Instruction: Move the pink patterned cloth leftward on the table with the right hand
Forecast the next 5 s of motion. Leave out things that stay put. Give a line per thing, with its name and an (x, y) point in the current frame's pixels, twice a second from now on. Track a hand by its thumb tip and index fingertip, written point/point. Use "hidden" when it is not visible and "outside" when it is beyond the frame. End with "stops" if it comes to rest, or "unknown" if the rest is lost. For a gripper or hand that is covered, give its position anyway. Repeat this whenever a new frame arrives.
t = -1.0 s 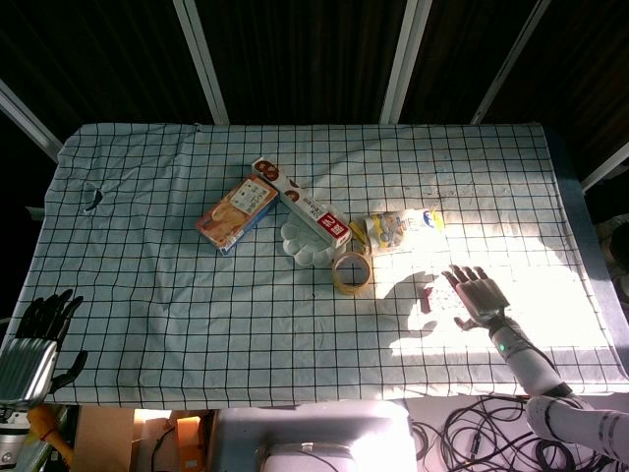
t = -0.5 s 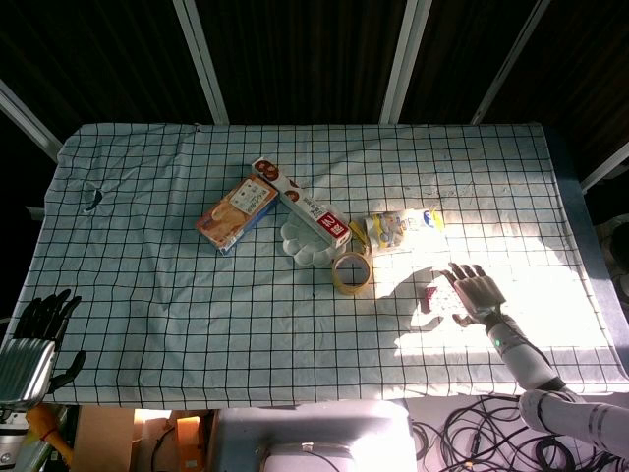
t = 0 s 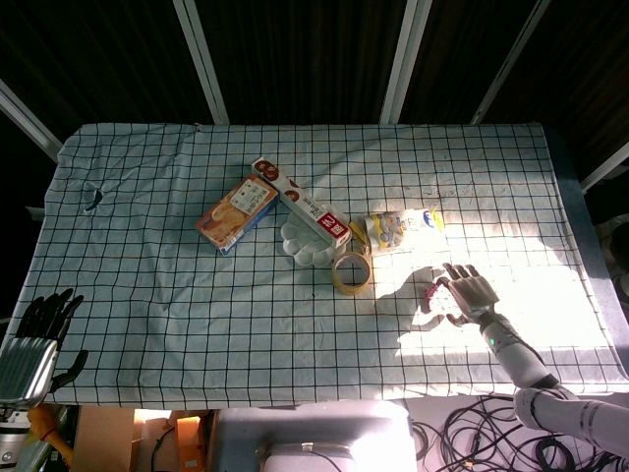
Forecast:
pink patterned card: (444, 299) (444, 299) (444, 300) (428, 310) (398, 338) stops
pink patterned card: hidden hidden hidden (444, 300) (444, 300) (444, 300) (444, 300) (444, 300) (446, 299) (446, 309) (455, 340)
right robot hand: (447, 315)/(436, 282) (450, 313)/(440, 283) (447, 313)/(439, 285) (433, 322)/(422, 292) (410, 351)/(390, 318) (438, 327)/(422, 281) (460, 316)/(450, 279) (450, 316)/(440, 283) (449, 314)/(440, 285) (451, 323)/(441, 293) (465, 354)/(449, 319)

